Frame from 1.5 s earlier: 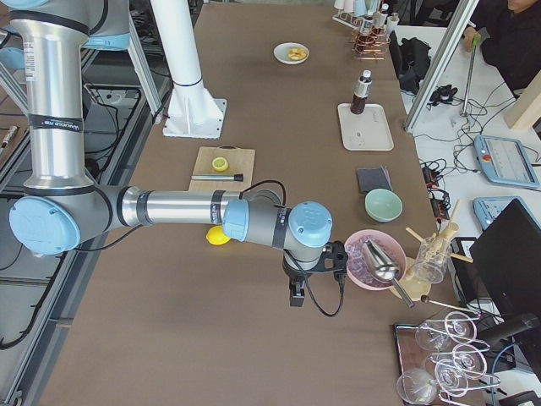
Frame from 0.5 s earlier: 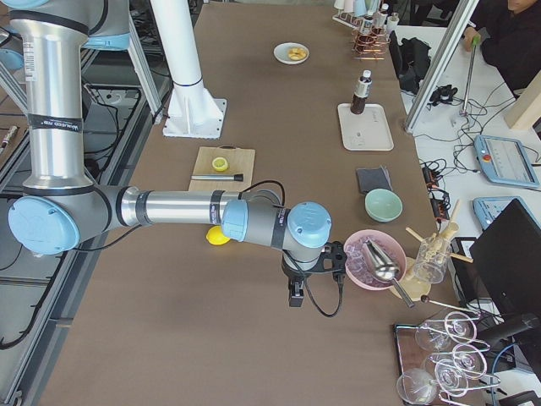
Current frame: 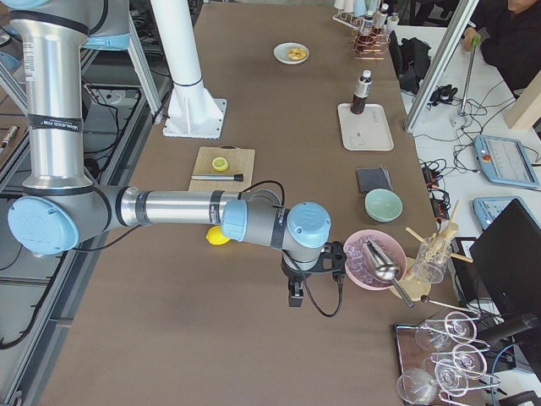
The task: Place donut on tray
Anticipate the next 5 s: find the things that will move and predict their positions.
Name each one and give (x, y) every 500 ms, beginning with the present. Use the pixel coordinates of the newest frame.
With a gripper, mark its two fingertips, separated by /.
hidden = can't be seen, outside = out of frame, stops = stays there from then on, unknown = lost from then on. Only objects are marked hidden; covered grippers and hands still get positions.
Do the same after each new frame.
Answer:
robot's left gripper: outside outside outside outside outside outside (314, 3)/(312, 9) (310, 18)/(309, 24) (305, 33)/(304, 38) (303, 39)/(301, 44) (301, 41)/(299, 44)

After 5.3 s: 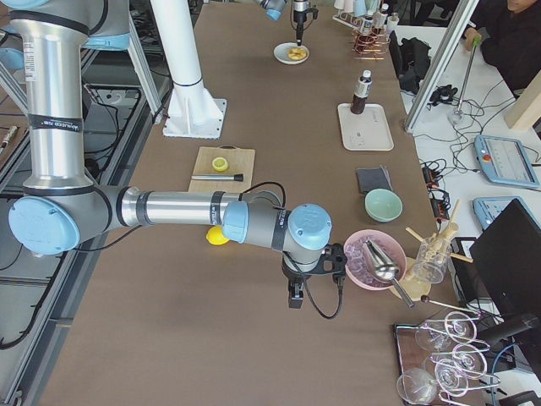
white plate: (291, 53) (291, 53) (293, 53) (297, 53) (301, 53) (305, 56) (309, 61) (311, 67) (309, 75) (306, 81) (304, 86)
golden donut: (297, 53) (297, 53) (299, 53) (303, 53) (306, 53) (310, 56) (315, 61) (318, 64) hidden hidden hidden
robot's left gripper: (299, 42)/(298, 45) (296, 44)/(295, 46) (294, 45)/(294, 45) (294, 46)/(294, 46) (301, 44)/(301, 44) (307, 37)/(307, 37) (311, 43)/(311, 43) (308, 57)/(309, 57) (306, 65)/(306, 65) (304, 70)/(304, 71) (301, 75)/(301, 75)
robot's right gripper: (293, 268)/(293, 300) (292, 268)/(292, 300) (292, 267)/(291, 299) (309, 241)/(310, 272) (322, 205)/(323, 233) (322, 188)/(323, 213) (320, 171)/(320, 195) (322, 147)/(320, 169) (317, 126)/(314, 147) (315, 104)/(311, 126) (312, 99)/(309, 119)

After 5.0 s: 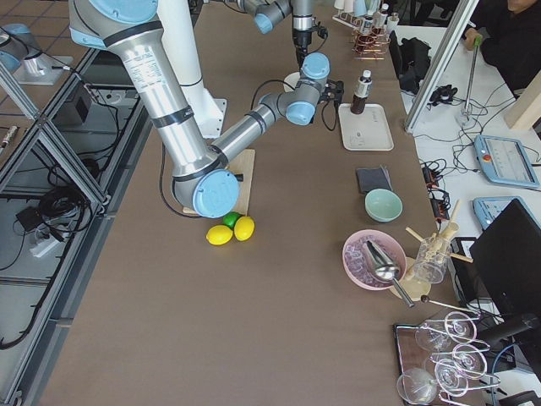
white plate: (304, 86) (304, 91) (304, 97) (306, 99) (307, 101) (308, 101) (308, 101) (308, 102) (310, 104) (311, 105) (314, 102)
robot's left gripper: (301, 75)/(301, 75) (297, 80)/(297, 81) (298, 83)/(298, 83) (298, 84)/(299, 85) (300, 85)/(300, 85) (301, 86)/(302, 87) (302, 86)/(302, 87) (300, 84)/(304, 87) (299, 79)/(305, 86) (304, 70)/(311, 75) (309, 49)/(316, 53)
robot's right gripper: (312, 99)/(309, 119) (311, 100)/(309, 118) (309, 103)/(308, 116) (307, 105)/(306, 118) (306, 108)/(304, 120) (305, 111)/(304, 119) (305, 115)/(305, 116) (305, 115)/(305, 116) (305, 117)/(305, 117) (305, 119)/(305, 120) (308, 115)/(307, 115)

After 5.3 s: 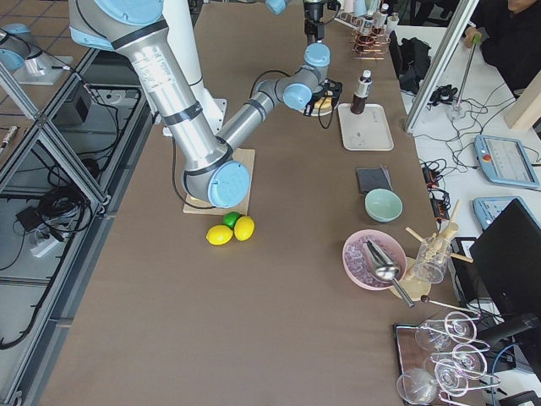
white plate: (316, 100) (333, 110) (349, 119) (364, 119) (367, 122) (366, 126) stops
golden donut: (322, 102) (339, 113) (356, 122) (370, 121) (372, 124) (371, 128) stops
green-handled reacher stick: (466, 78) (465, 78) (464, 78) (465, 78) (468, 78) (471, 78) (474, 79) stops
robot's left gripper: (309, 41)/(316, 45) (311, 29)/(314, 34) (315, 12)/(316, 18) outside/(315, 0) outside outside outside outside outside outside outside
robot's right gripper: (313, 113)/(312, 114) (326, 122)/(326, 123) (342, 135)/(342, 135) (355, 132)/(354, 132) (358, 139)/(358, 139) (359, 135)/(357, 138) (363, 130)/(358, 144) (354, 135)/(348, 152) (338, 158)/(338, 175) (320, 218)/(327, 241) (300, 267)/(308, 297)

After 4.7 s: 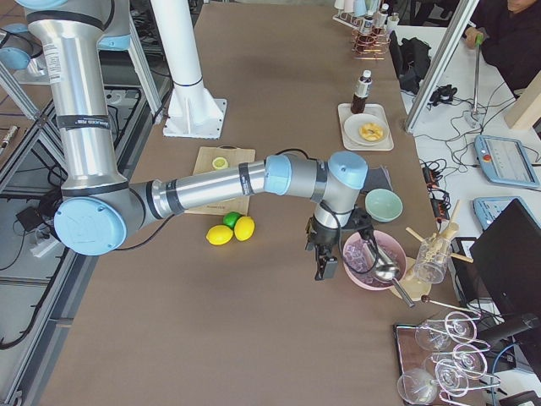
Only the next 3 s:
robot's right gripper: (310, 248)/(319, 275) (294, 272)/(300, 303) (289, 273)/(294, 305) stops

